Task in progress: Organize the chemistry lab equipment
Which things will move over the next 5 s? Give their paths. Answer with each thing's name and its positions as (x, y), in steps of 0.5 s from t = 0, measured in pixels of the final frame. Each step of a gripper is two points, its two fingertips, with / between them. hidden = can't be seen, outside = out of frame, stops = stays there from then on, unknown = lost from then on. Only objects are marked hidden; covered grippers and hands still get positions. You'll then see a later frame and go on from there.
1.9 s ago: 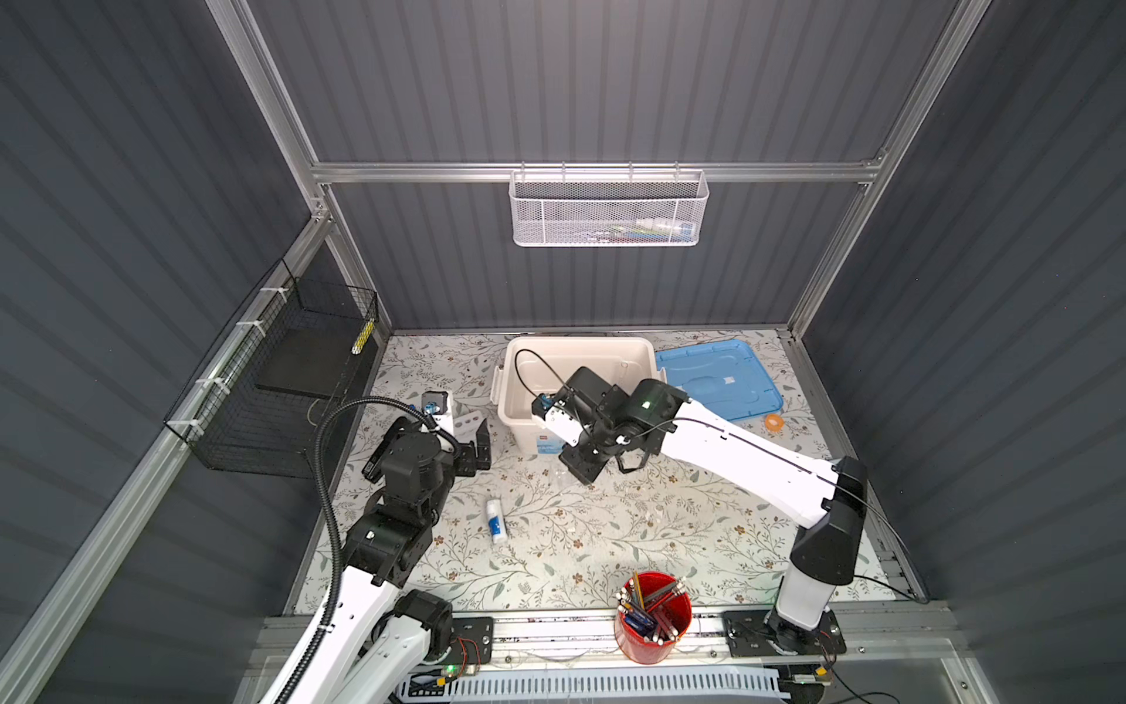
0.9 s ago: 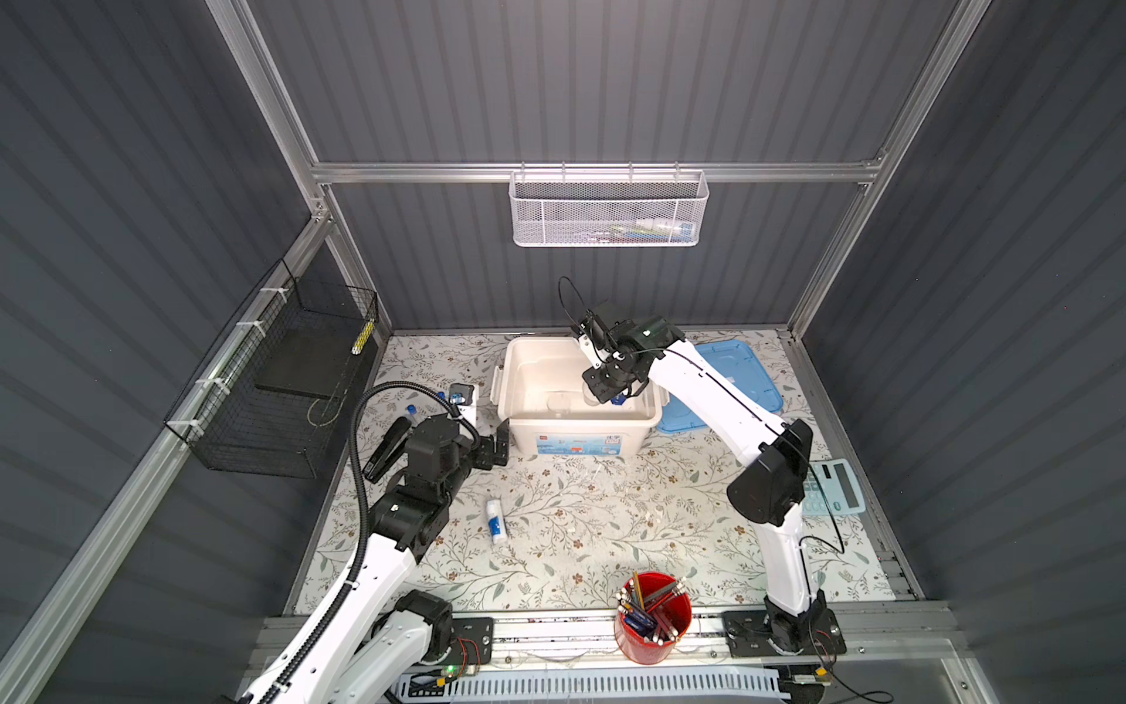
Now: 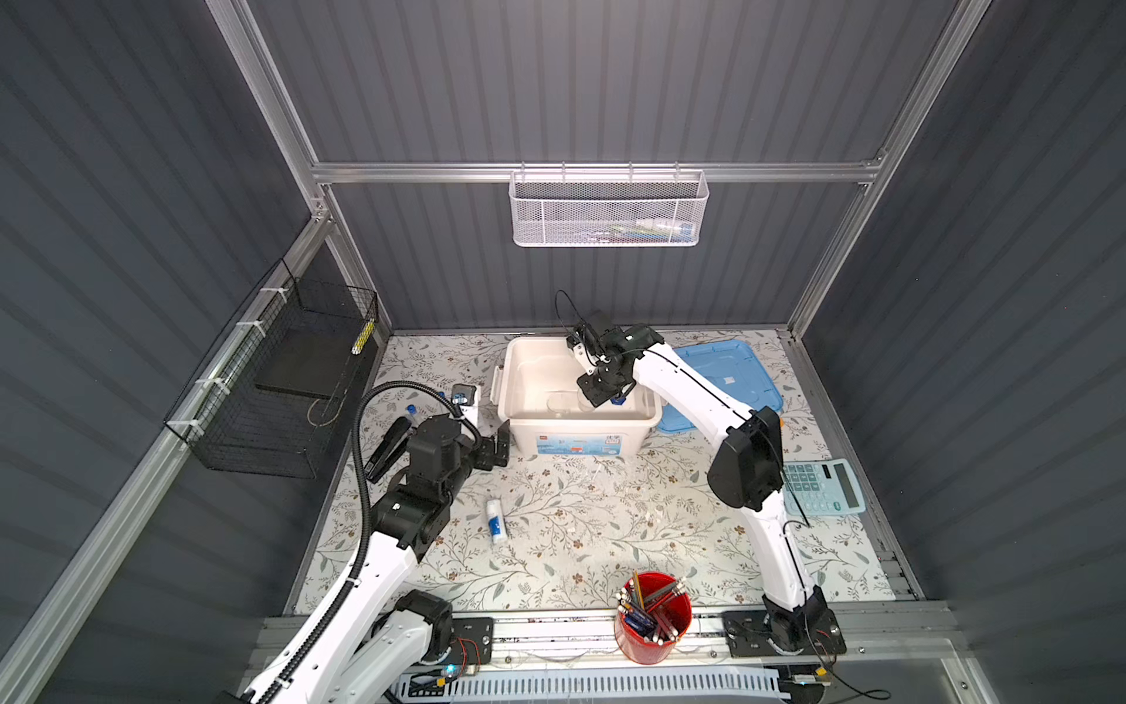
robot's left gripper: (459, 414)/(508, 423) (459, 414)/(508, 423) (460, 415)/(509, 424) (461, 415)/(509, 424) (461, 415)/(509, 425) (461, 415)/(509, 425) (459, 415)/(508, 424) (460, 424)/(508, 435) (459, 442)/(504, 463) (474, 473)/(508, 506) (476, 493)/(503, 533)
robot's right gripper: (594, 394)/(595, 393) (593, 402)/(595, 401) (593, 409)/(595, 407) (593, 409)/(596, 408) (593, 414)/(597, 411) (593, 414)/(597, 411) (591, 398)/(598, 393) (595, 382)/(604, 374) (622, 379)/(636, 369) (641, 386)/(657, 376) (643, 391)/(659, 382)

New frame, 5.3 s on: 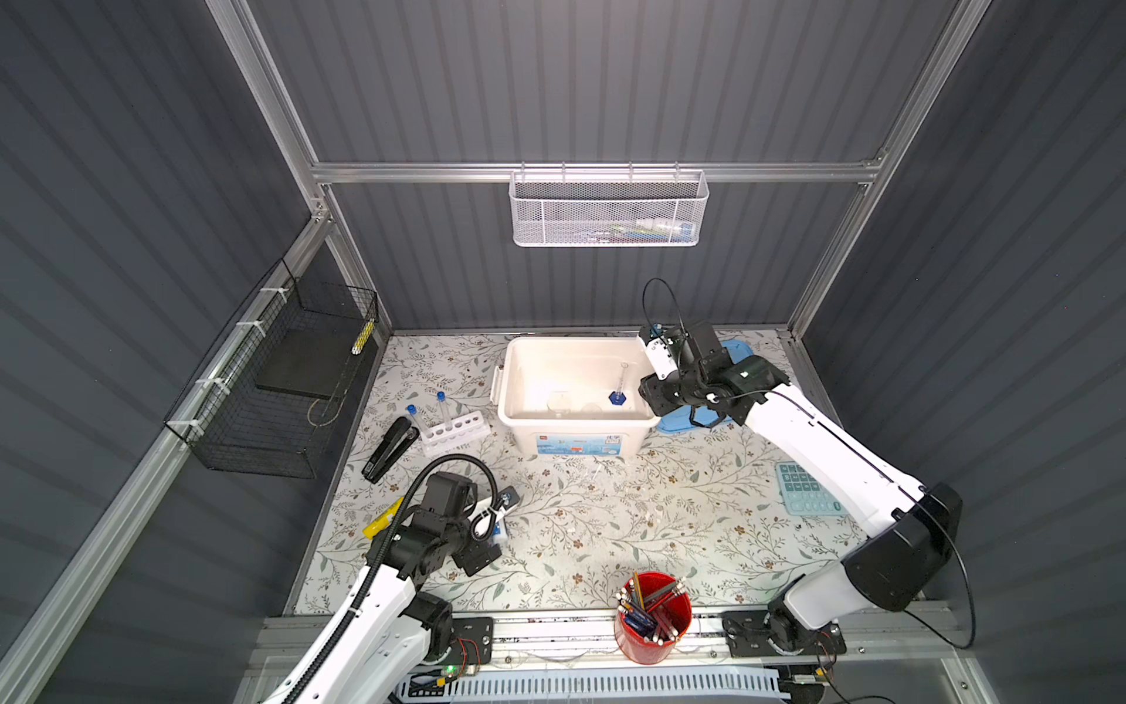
robot's left gripper: (472, 503)/(495, 546) (467, 505)/(493, 547) (466, 510)/(488, 552) (471, 503)/(492, 544) (488, 483)/(510, 520) (496, 488)/(516, 525) (489, 502)/(497, 544) (493, 498)/(495, 540) (500, 502)/(500, 541) (503, 507)/(504, 532) (512, 509)/(514, 528)

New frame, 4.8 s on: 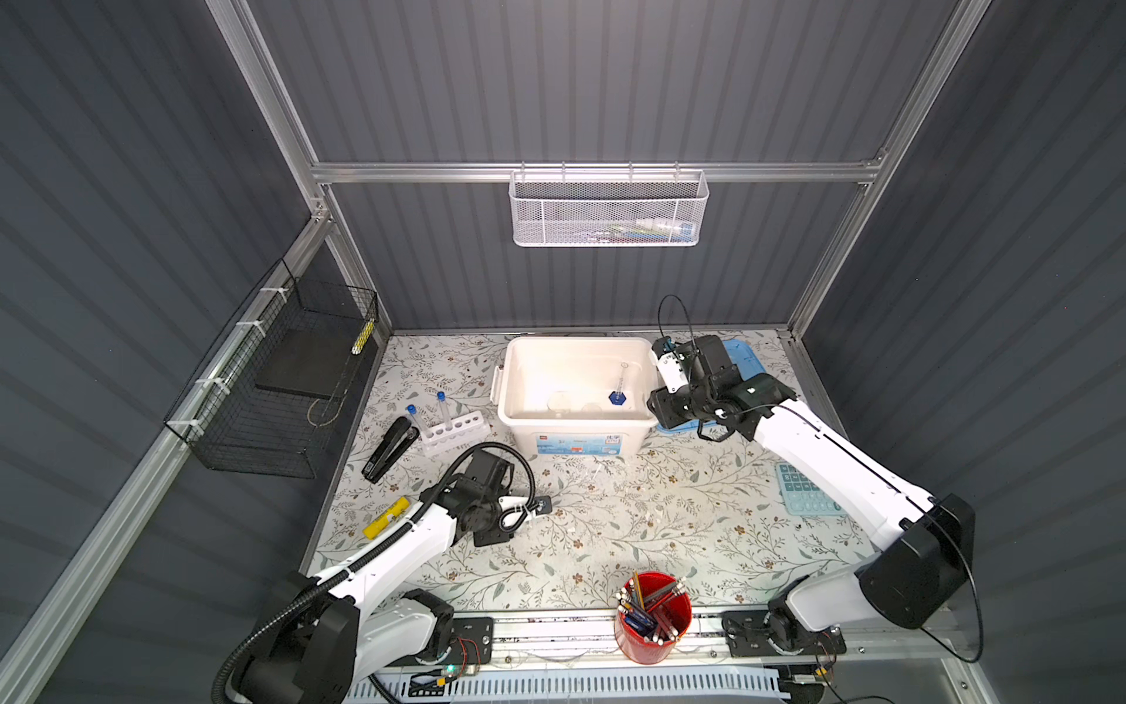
small white bottle with blue label: hidden hidden (514, 521) (514, 521) hidden hidden hidden hidden hidden hidden (537, 519)
robot's left gripper: (507, 508)/(509, 530) (513, 511)/(515, 528) (516, 492)/(520, 510) (524, 491)/(528, 512) (532, 516)/(531, 539) (528, 521)/(528, 540) (531, 518)/(531, 532) (529, 524)/(529, 529) (528, 524)/(528, 524) (538, 498)/(538, 499) (542, 483)/(542, 484)

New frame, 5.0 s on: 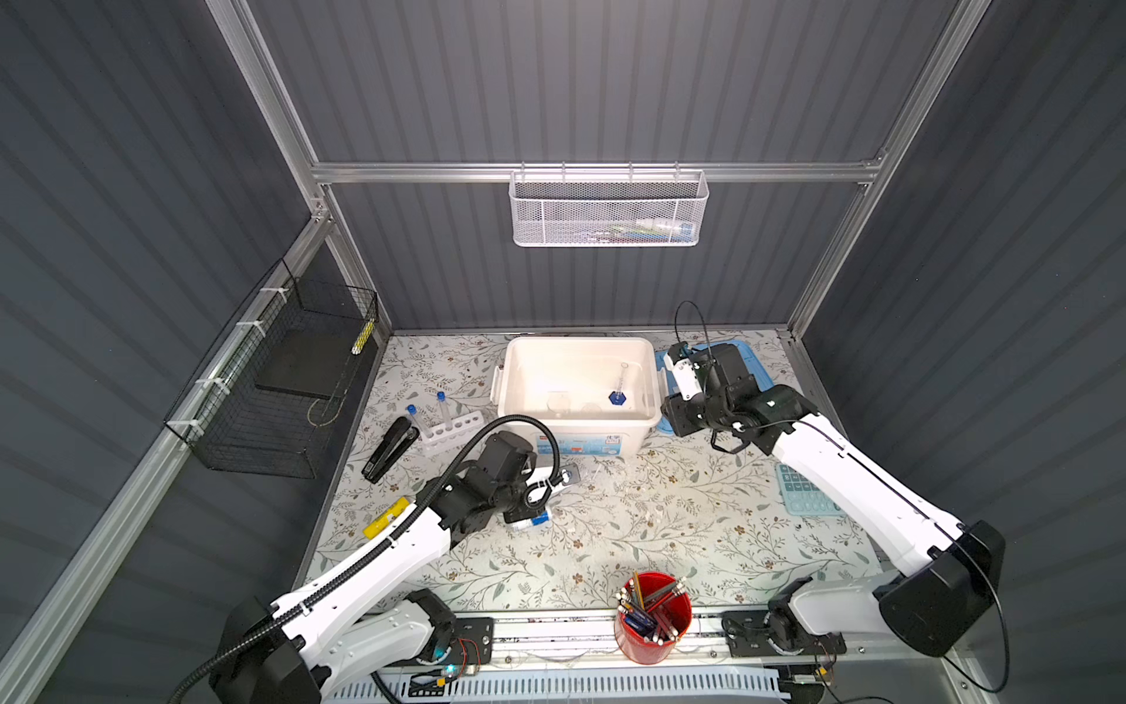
robot's left gripper: (542, 482)/(543, 483) (547, 489)/(551, 509) (558, 506)/(559, 526) (557, 503)/(559, 518) (557, 502)/(559, 516) (554, 506)/(556, 520) (554, 510)/(555, 519) (554, 513)/(554, 516) (555, 506)/(555, 507) (553, 465)/(553, 466) (551, 389)/(551, 390)

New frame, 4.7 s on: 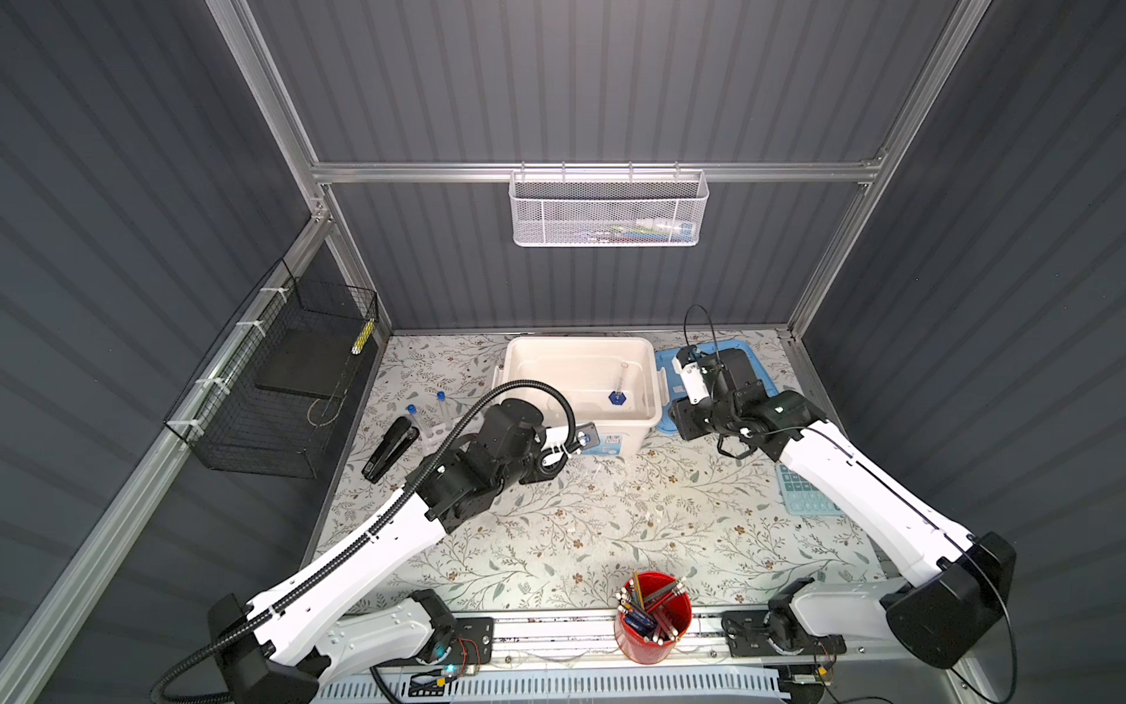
robot's left gripper: (555, 431)/(555, 432) (563, 354)/(563, 355) (584, 353)/(584, 354) (576, 384)/(576, 385) (570, 392)/(570, 393) (570, 393)/(571, 394) (571, 397)/(571, 398) (570, 389)/(572, 405) (570, 372)/(573, 394) (567, 348)/(574, 374) (529, 315)/(553, 343)
robot's right gripper: (670, 413)/(687, 408) (676, 408)/(693, 403) (683, 412)/(701, 407) (686, 413)/(704, 408) (688, 413)/(706, 408) (689, 413)/(707, 408) (689, 413)/(707, 409) (689, 414)/(707, 409) (689, 415)/(707, 410) (690, 412)/(710, 408) (712, 391)/(736, 391)

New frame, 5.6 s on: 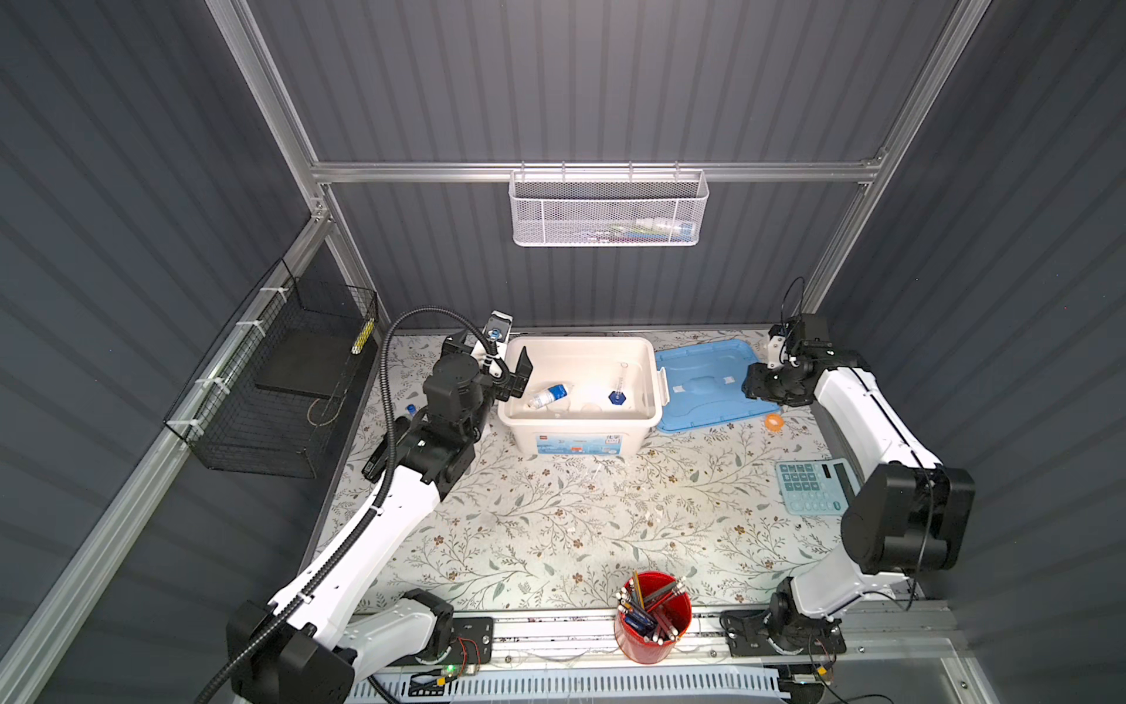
blue plastic lid: (718, 382) (718, 382) (718, 382) (718, 382) (718, 382) (711, 373) (734, 364) (761, 360) (766, 359) (772, 347) (778, 338)
robot's left gripper: (470, 330)/(521, 349) (459, 338)/(512, 353) (466, 335)/(517, 351) (475, 332)/(524, 348) (478, 332)/(527, 348) (478, 332)/(526, 349) (475, 340)/(524, 356) (521, 352)/(563, 372) (600, 344)/(632, 376) (621, 343)/(648, 367) (640, 346)/(662, 363)
robot's right gripper: (742, 389)/(766, 392) (762, 378)/(782, 381) (769, 383)/(785, 384) (766, 381)/(777, 382) (766, 380)/(771, 380) (767, 380)/(767, 380) (797, 366)/(798, 366) (840, 358)/(841, 358) (840, 353)/(841, 353) (866, 337)/(867, 337) (871, 333)/(871, 334)

